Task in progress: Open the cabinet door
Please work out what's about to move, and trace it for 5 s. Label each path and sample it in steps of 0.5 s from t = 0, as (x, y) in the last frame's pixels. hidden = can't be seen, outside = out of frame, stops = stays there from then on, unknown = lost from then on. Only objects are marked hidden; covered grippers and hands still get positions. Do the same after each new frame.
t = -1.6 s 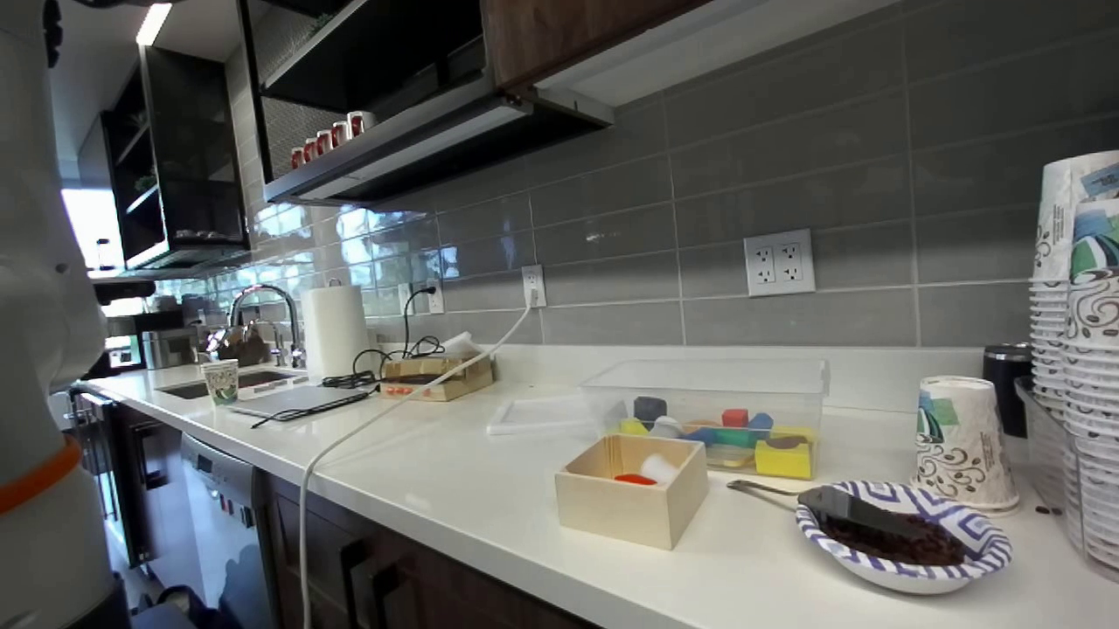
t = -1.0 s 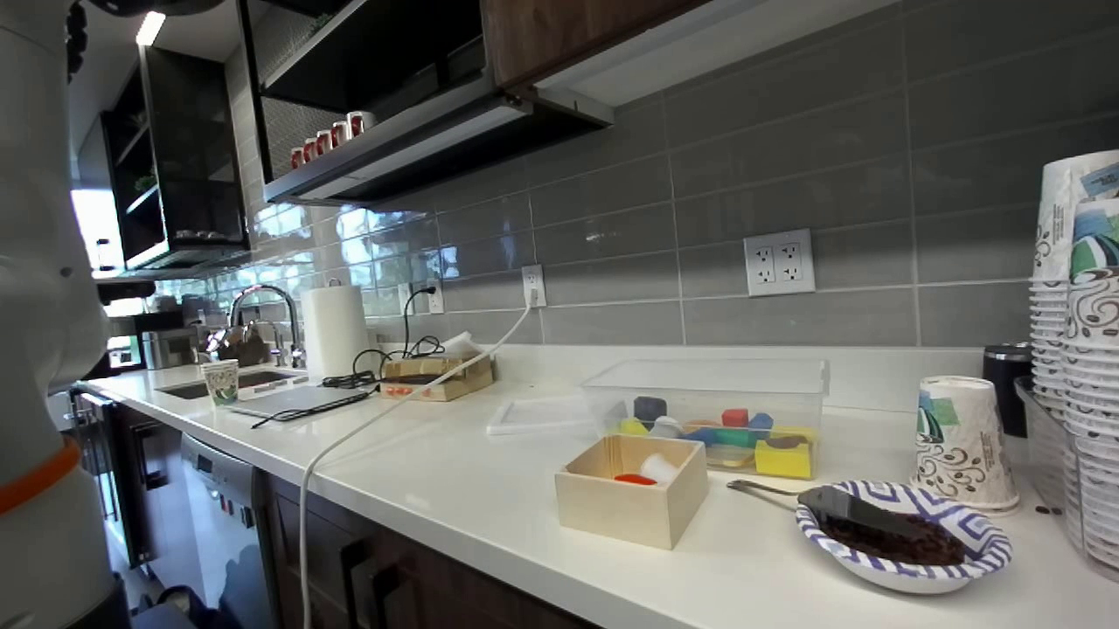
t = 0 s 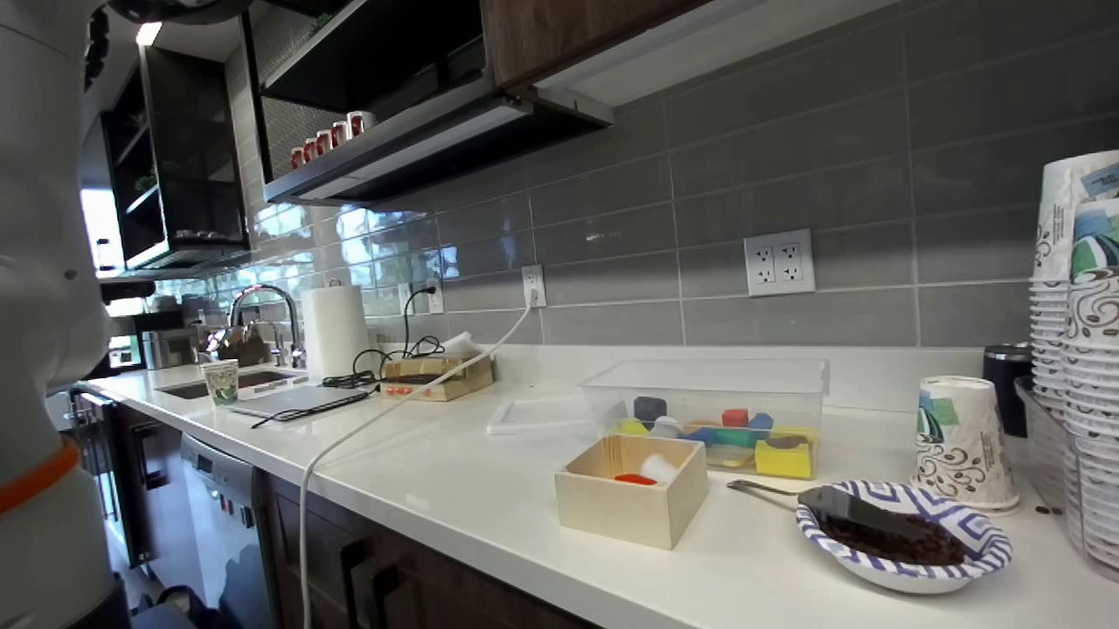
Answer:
brown wooden cabinet door: (556, 30) (553, 30) (547, 30) (535, 30) (523, 30) (516, 31) (510, 32) (507, 32) stops

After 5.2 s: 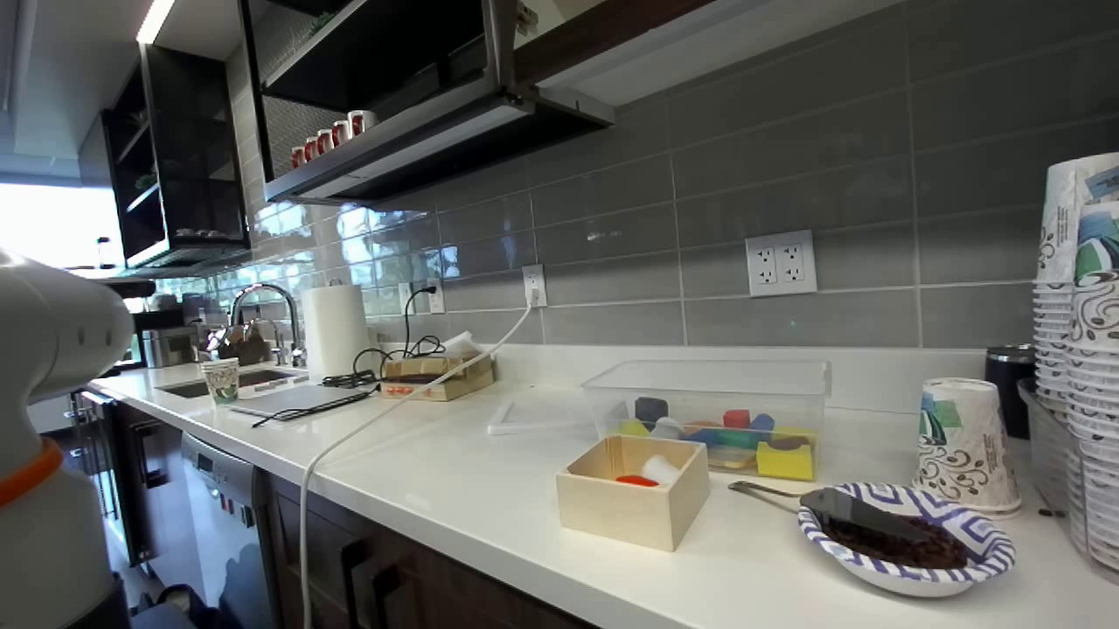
brown wooden cabinet door: (498, 35) (497, 35) (497, 35) (497, 35) (501, 34) (508, 33) (515, 31) (521, 30) (528, 30) (537, 30) (550, 30)

